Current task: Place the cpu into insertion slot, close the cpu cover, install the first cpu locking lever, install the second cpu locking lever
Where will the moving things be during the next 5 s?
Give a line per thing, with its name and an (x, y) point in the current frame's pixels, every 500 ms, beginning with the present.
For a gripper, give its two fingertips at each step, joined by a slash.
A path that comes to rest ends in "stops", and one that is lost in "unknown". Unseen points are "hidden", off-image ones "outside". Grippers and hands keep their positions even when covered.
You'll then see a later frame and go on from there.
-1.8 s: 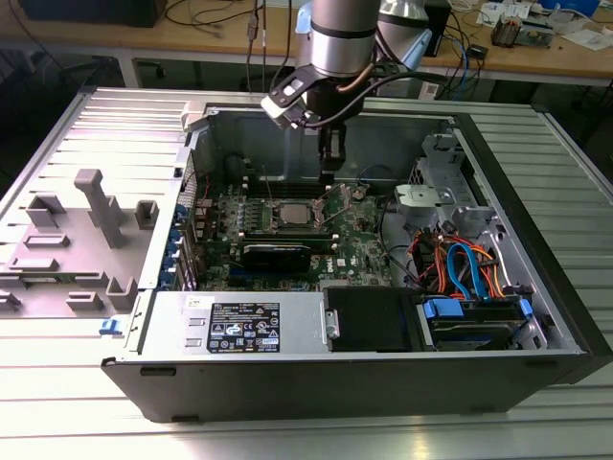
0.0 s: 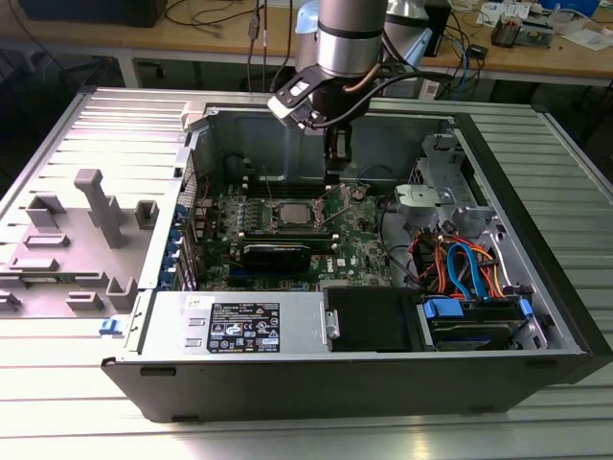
gripper: (331, 182)/(331, 182) (332, 182)/(332, 182) (332, 182)/(332, 182) (334, 182)/(334, 182) (334, 182)/(334, 182) (336, 182)/(336, 182) (344, 182)/(344, 182) (347, 182)/(347, 182) stops

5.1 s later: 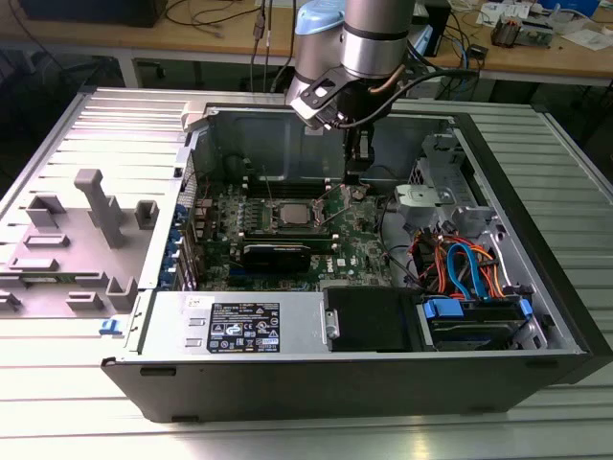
gripper: (350, 182)/(350, 182) (352, 183)/(352, 183) (356, 184)/(356, 184) (358, 185)/(358, 185) (360, 189)/(360, 188) (360, 193)/(360, 192) (359, 197)/(359, 196) stops

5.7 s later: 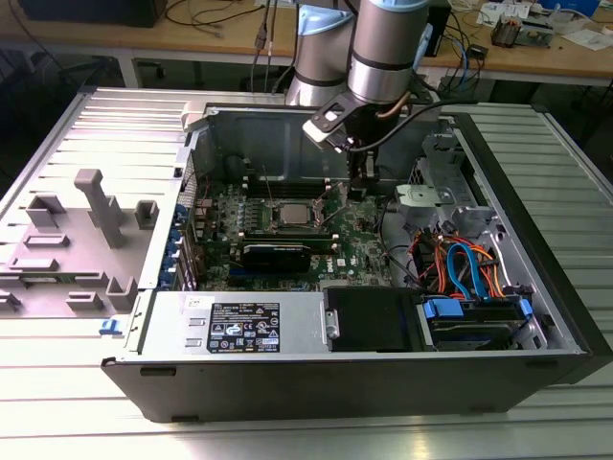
gripper: (353, 197)/(353, 197) (352, 197)/(352, 197) (351, 197)/(351, 197) (351, 197)/(351, 197) (348, 197)/(348, 197) (345, 197)/(345, 197) (343, 197)/(343, 197) (342, 197)/(342, 197) (337, 197)/(337, 197) stops

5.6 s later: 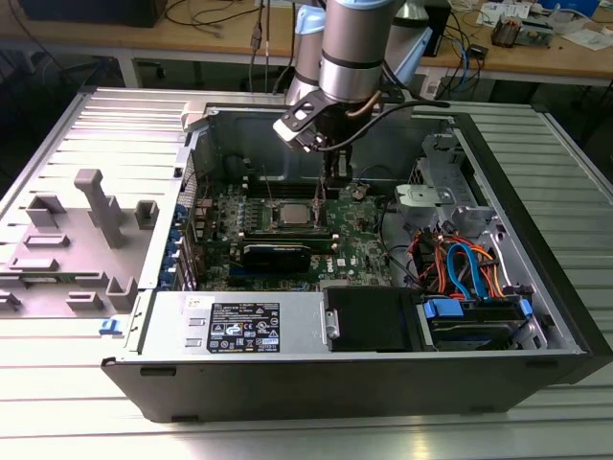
metal CPU socket cover: (319, 199) (318, 199) (313, 201) (299, 210) stops
gripper: (330, 197)/(330, 197) (329, 197)/(329, 196) (327, 197)/(327, 196) (325, 197)/(325, 196) (324, 197)/(324, 196) (315, 197)/(315, 197) (303, 199)/(303, 199) (301, 200)/(301, 200) stops

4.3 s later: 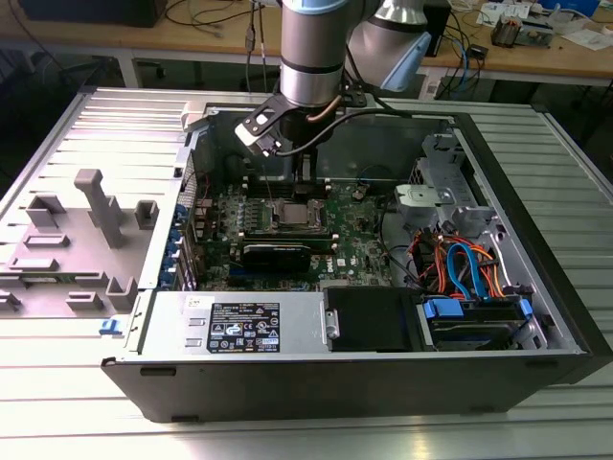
gripper: (301, 200)/(301, 200) (300, 202)/(300, 201) (296, 205)/(295, 204) (289, 207)/(289, 207) (284, 209)/(284, 209) (283, 213)/(283, 213) (283, 215)/(283, 215) (283, 215)/(283, 214) (284, 214)/(284, 214) (290, 214)/(290, 214) (299, 214)/(299, 214)

